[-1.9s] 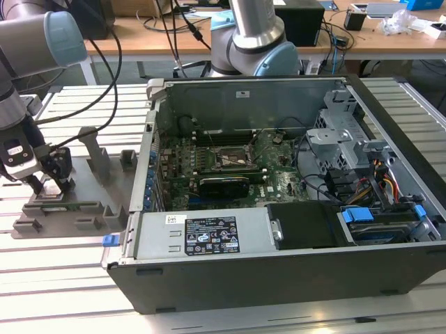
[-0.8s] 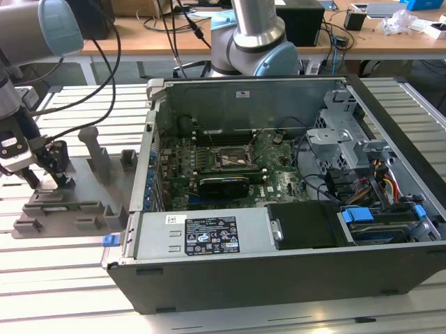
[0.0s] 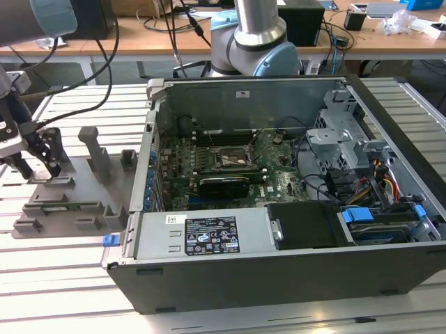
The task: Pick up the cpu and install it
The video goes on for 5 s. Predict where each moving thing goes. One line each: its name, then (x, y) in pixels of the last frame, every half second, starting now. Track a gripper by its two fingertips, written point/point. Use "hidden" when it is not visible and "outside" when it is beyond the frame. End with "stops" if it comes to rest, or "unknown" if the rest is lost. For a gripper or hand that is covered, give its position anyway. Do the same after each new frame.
silver square CPU chip: (41, 173) (38, 169) (35, 164) (32, 159) (28, 154) (25, 149) (21, 145) (17, 140) (13, 135) (9, 130) (6, 125)
gripper: (58, 175)/(36, 176) (55, 169)/(32, 171) (52, 165)/(28, 166) (49, 160)/(25, 162) (47, 158)/(23, 159) (45, 155)/(21, 156) (43, 151)/(18, 153) (41, 148)/(16, 149) (38, 143)/(12, 144) (32, 135)/(6, 136) (28, 129)/(1, 130)

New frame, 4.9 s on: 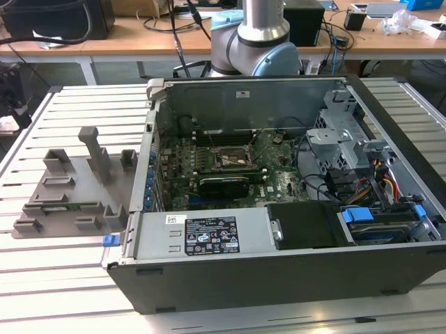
silver square CPU chip: (6, 125) (4, 122) (2, 118) (0, 115) (0, 110) (0, 107) (0, 104) (11, 104) (25, 103) (37, 102) (51, 102)
gripper: (29, 130)/(2, 131) (26, 126)/outside (24, 123)/outside (23, 120)/outside (19, 114)/outside (17, 111)/outside (19, 110)/outside (33, 109)/(4, 111) (45, 109)/(17, 110) (57, 109)/(29, 110) (72, 108)/(44, 110)

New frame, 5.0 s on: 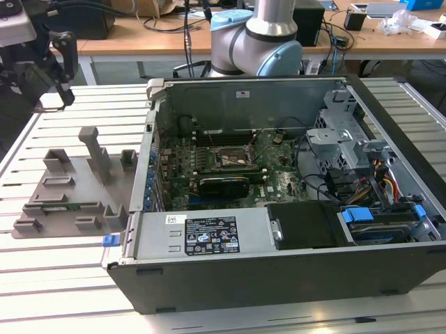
silver square CPU chip: (51, 102) (64, 101) (76, 101) (84, 100) (93, 100) (102, 100) (114, 100) (127, 99) (139, 99) (147, 99) (156, 98)
gripper: (72, 108)/(44, 110) (83, 108)/(55, 109) (94, 108)/(67, 109) (102, 108)/(75, 109) (113, 107)/(85, 109) (122, 107)/(94, 108) (133, 107)/(106, 108) (144, 107)/(117, 108) (154, 106)/(126, 108) (164, 106)/(137, 107) (173, 106)/(145, 107)

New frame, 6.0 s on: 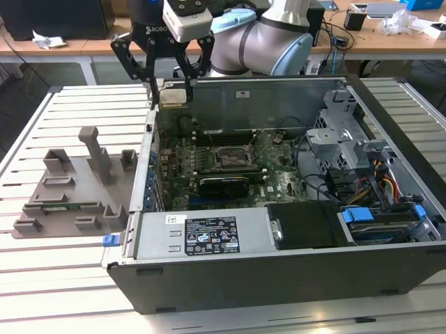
silver square CPU chip: (173, 98) (179, 98) (186, 97) (192, 98) (196, 100) (201, 103) (205, 104) (209, 106) (214, 109) (217, 112) (219, 115)
gripper: (186, 106)/(159, 107) (194, 105)/(167, 107) (200, 105)/(173, 106) (205, 106)/(178, 107) (209, 108)/(182, 109) (214, 110)/(188, 111) (218, 111)/(193, 112) (222, 112)/(196, 113) (226, 114)/(200, 115) (228, 118)/(204, 119) (230, 122)/(206, 123)

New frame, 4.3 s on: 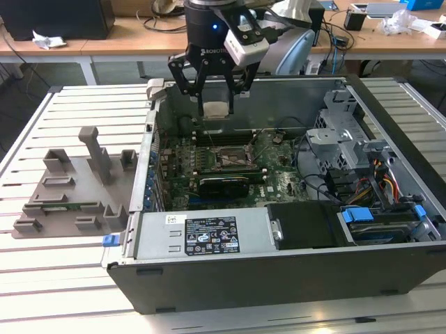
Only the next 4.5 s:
silver square CPU chip: (216, 111) (218, 114) (220, 117) (222, 118) (222, 121) (222, 123) (222, 125) (222, 126) (225, 127) (231, 128)
gripper: (228, 116)/(203, 117) (229, 121)/(205, 122) (232, 122)/(208, 123) (234, 124)/(210, 125) (234, 126)/(210, 127) (234, 129)/(211, 130) (233, 131)/(211, 132) (233, 132)/(211, 133) (234, 132)/(211, 133) (240, 133)/(218, 134)

